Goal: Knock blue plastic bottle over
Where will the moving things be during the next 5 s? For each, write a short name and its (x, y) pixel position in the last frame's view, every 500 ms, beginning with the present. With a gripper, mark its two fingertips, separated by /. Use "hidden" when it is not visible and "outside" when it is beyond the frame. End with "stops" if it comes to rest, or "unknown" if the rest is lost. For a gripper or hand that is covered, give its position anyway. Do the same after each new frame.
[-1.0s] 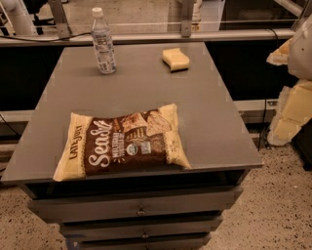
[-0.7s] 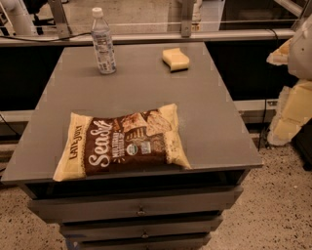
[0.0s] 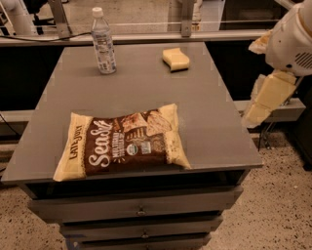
robot gripper: (247, 125)/(250, 48) (217, 106)/(228, 40) (198, 99)/(214, 40) (174, 91)/(199, 39) (141, 77)/(173, 35) (117, 66)/(148, 29) (98, 59)/(130, 23) (89, 54)/(119, 23) (81, 51)/(107, 26) (83, 46)/(97, 31) (88, 43)/(96, 30)

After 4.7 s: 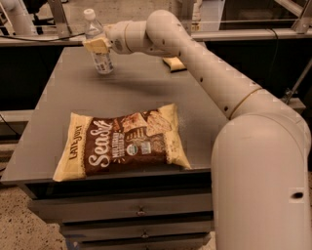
clear plastic water bottle: (98, 43) (104, 40) (110, 37) (113, 38) (113, 48) (110, 58) (107, 70) (109, 78) (109, 82) (109, 83) (110, 87)
robot gripper: (84, 45)/(93, 33) (90, 42)/(98, 29) (96, 40)/(103, 26) (101, 42)/(105, 27) (103, 56)/(104, 36) (105, 69)/(102, 47) (106, 83)/(101, 61) (108, 92)/(102, 70) (107, 96)/(103, 74) (107, 98)/(102, 75) (109, 104)/(101, 71)

